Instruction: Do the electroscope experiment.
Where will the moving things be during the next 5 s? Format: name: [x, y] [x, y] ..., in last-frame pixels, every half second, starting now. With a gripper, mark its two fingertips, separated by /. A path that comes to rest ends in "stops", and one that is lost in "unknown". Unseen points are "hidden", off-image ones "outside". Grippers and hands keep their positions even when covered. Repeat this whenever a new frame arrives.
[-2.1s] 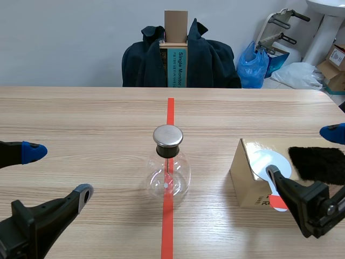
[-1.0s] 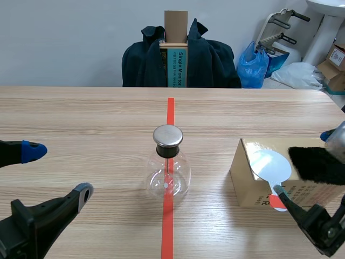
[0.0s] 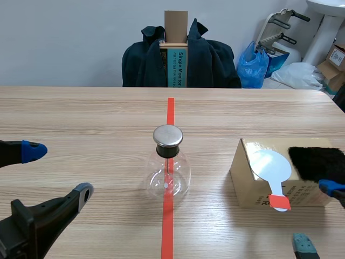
white round paddle with red-taped handle: [272, 174] [272, 174] [272, 174] [272, 171] [283, 158] [330, 115] hidden hidden hidden hidden hidden
robot's left gripper: [41, 152]/[83, 183] [41, 152]/[83, 183] [41, 152]/[83, 183] [41, 152]/[84, 183] [41, 152]/[83, 183] [41, 152]/[83, 183] [41, 152]/[83, 183] [41, 152]/[83, 183] [41, 152]/[83, 183] [78, 186]/[78, 186] [121, 181]/[121, 181]
robot's right gripper: [297, 237]/[323, 190] [275, 213]/[301, 171] [272, 216]/[295, 173] [277, 196]/[277, 195] [283, 190]/[283, 189] outside outside outside outside outside outside

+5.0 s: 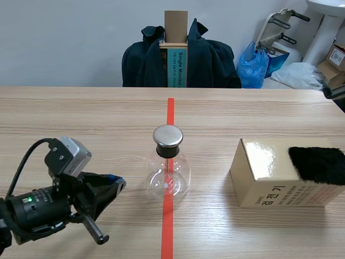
white round paddle with red-taped handle: hidden [308, 1] [252, 60] [195, 118] [190, 122] [184, 127] [175, 132] [185, 128] [210, 119] [201, 122] [178, 130]
robot's left gripper: [121, 181]/[121, 181] [135, 180]/[135, 180] stops
robot's right gripper: outside [310, 15]/[312, 14] [218, 118]/[218, 117] [209, 141]/[209, 141] [218, 140]/[218, 139] [198, 149]/[199, 149] [191, 155]/[191, 155] [201, 149]/[201, 148] [228, 137]/[228, 136] [212, 143]/[212, 142] [196, 152]/[196, 151]

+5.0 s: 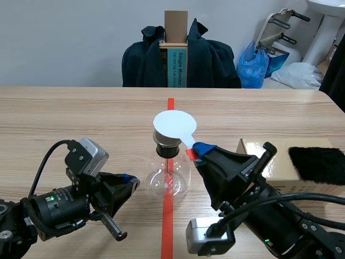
white round paddle with red-taped handle: [178, 130] [172, 133] [229, 99] [309, 53] hidden hidden hidden [332, 174] [330, 174] [326, 176] [324, 176]
robot's left gripper: [135, 180]/[135, 180] [135, 180]/[135, 180] [135, 180]/[135, 180] [134, 181]/[134, 181] [77, 190]/[77, 190] [57, 172]/[87, 224] stops
robot's right gripper: [196, 152]/[196, 151] [191, 156]/[191, 155] [227, 131]/[228, 131] [318, 83]/[319, 82] outside outside outside [342, 204]/[343, 203] outside [322, 210]/[322, 209] [343, 208]/[344, 207]

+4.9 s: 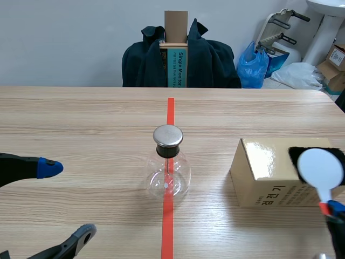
white round paddle with red-taped handle: [322, 176] [330, 176] [338, 175] [340, 172] [333, 163] hidden hidden [286, 10] [266, 40] [233, 92] [203, 117]
robot's left gripper: [57, 170]/[88, 222] [57, 171]/[88, 222] [57, 171]/[88, 222] [57, 171]/[88, 222] [57, 171]/[88, 222] [57, 171]/[88, 222] [68, 192]/[68, 192] [98, 176]/[98, 176] [127, 179]/[127, 179] [129, 179]/[129, 179] [129, 179]/[129, 179]
robot's right gripper: [333, 209]/[334, 208] [332, 208]/[333, 207] [344, 208]/[344, 208] [326, 210]/[326, 209] outside outside outside outside [236, 97]/[236, 96] [228, 128]/[229, 127] [217, 136]/[217, 135]

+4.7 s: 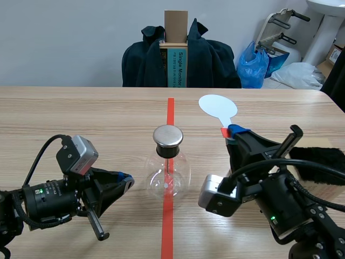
white round paddle with red-taped handle: [220, 112] [191, 121] [187, 122] [199, 119] [207, 117] [194, 122] [171, 132] [186, 125] [208, 116] [200, 120] [177, 130]
robot's right gripper: [229, 132]/[230, 132] [205, 142]/[206, 141] [190, 153]/[190, 152] [197, 148]/[197, 147] [227, 134]/[227, 134] [208, 142]/[209, 141] [189, 155]/[189, 154] [195, 150]/[195, 149] [229, 134]/[229, 133] [203, 145]/[203, 144] [187, 156]/[188, 156]

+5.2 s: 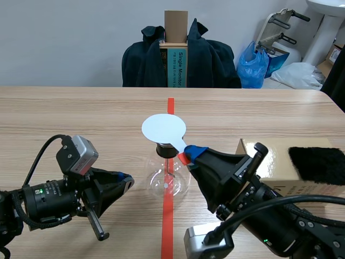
white round paddle with red-taped handle: [168, 134] [168, 134] [170, 133] [175, 129] [203, 118] [201, 119] [178, 129] [188, 126] [220, 114] [197, 121] [170, 133]
robot's right gripper: [187, 156]/[188, 156] [188, 156]/[188, 155] [189, 155]/[189, 154] [194, 151]/[194, 150] [216, 139]/[216, 138] [212, 140]/[212, 140] [189, 155]/[189, 154] [195, 150]/[195, 150] [230, 134]/[230, 133] [213, 140]/[214, 139] [187, 156]/[188, 155]

